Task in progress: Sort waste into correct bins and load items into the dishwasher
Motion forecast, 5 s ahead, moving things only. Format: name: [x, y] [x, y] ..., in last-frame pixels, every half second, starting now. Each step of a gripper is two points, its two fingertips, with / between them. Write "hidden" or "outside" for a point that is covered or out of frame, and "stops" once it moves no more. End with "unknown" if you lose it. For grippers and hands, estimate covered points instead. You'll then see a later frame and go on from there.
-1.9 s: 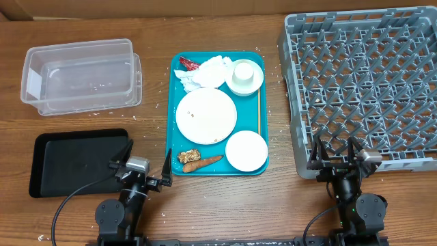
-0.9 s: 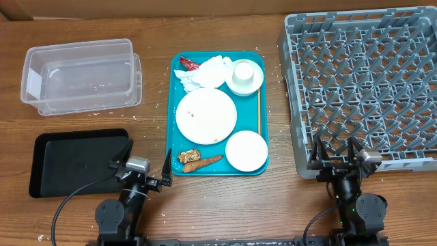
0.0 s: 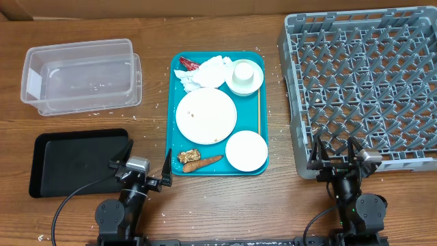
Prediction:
crumpled white napkin: [213, 70] [213, 70] [213, 70] [213, 70] [213, 70] [213, 70] [213, 70] [213, 70] [213, 70] [213, 70] [201, 57]
robot's left gripper: [134, 141]/[170, 150] [144, 136]/[181, 158] [146, 98]/[181, 115] [192, 71]/[213, 80] [175, 42]/[206, 49] [196, 67]/[214, 70] [193, 71]/[212, 74] [195, 73]/[209, 75] [201, 79]/[201, 79] [185, 76]/[202, 76] [197, 78]/[197, 78]

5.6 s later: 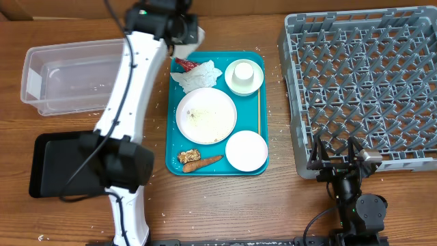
crumpled white napkin: [187, 42] [131, 50] [80, 70] [74, 73] stops
crumpled white napkin: [196, 77] [196, 77] [196, 77] [196, 77] [196, 77] [196, 73] [195, 69] [141, 51] [103, 70] [95, 80] [94, 81]
robot's left gripper: [179, 29]/[179, 29] [76, 37]/[86, 32] [104, 51]/[134, 35] [188, 65]/[215, 65] [186, 75]/[208, 74] [192, 78]/[204, 78] [197, 74]/[198, 74] [135, 29]/[136, 29] [91, 51]/[123, 36] [178, 56]/[208, 49] [181, 78]/[208, 72]

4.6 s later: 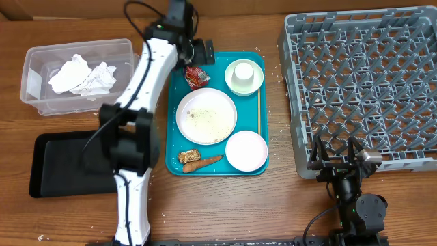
red wrapper: [194, 72] [197, 73] [172, 49] [114, 62] [113, 81] stops
robot's left gripper: [181, 65]/[210, 59] [186, 77]/[205, 72] [181, 53]/[181, 53] [71, 53]/[90, 40] [114, 71]/[144, 55] [170, 71]/[204, 67] [155, 104]/[194, 101] [184, 112]/[219, 111] [196, 114]/[224, 112] [182, 138]/[217, 138] [168, 157]/[204, 158]

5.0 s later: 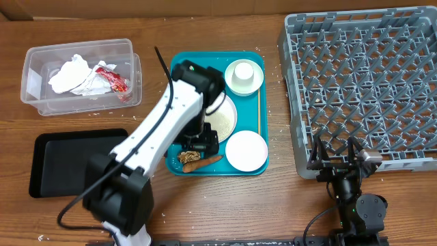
brown food scrap: [188, 156] hidden hidden hidden hidden hidden hidden [130, 149] [104, 158] [106, 172] [106, 172]
robot's left gripper: [168, 155]/[204, 156] [168, 168]/[204, 165] [176, 158]/[208, 154] [171, 160]/[202, 157] [173, 158]/[203, 154] [177, 159]/[200, 157] [179, 153]/[199, 151] [134, 150]/[156, 144] [88, 165]/[109, 152] [80, 173]/[110, 149] [146, 149]/[180, 141]

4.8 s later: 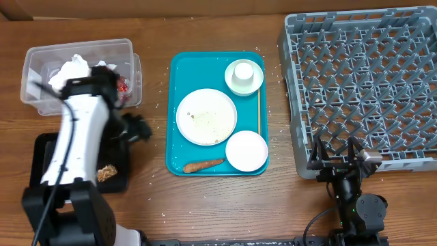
carrot: [203, 165] [203, 165] [203, 165] [203, 165] hidden hidden hidden [189, 145] [146, 136] [101, 151] [88, 173]
large white plate: [206, 116] [206, 116] [206, 116] [206, 116] [206, 116] [206, 117] [203, 116] [198, 113] stops
robot's left gripper: [116, 158]/[148, 140] [185, 150]/[219, 155] [185, 158]/[212, 163] [187, 158]/[215, 164] [188, 162]/[212, 168] [190, 162]/[208, 167] [193, 163]/[200, 165] [197, 145]/[204, 147] [137, 139]/[144, 137] [94, 159]/[98, 154] [75, 177]/[87, 156]

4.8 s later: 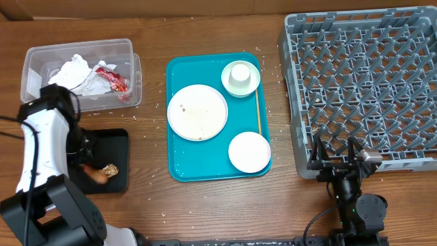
carrot: [90, 172] [84, 175] [81, 177] stops
robot's left gripper: [81, 173]/[91, 157] [87, 163]/[101, 144] [138, 118]/[165, 110] [179, 111]/[212, 110] [199, 109]/[228, 120] [207, 104]/[235, 119] [208, 108]/[231, 123] [215, 120]/[231, 132] [214, 126]/[227, 136] [217, 129]/[223, 133] [220, 129]/[220, 130]

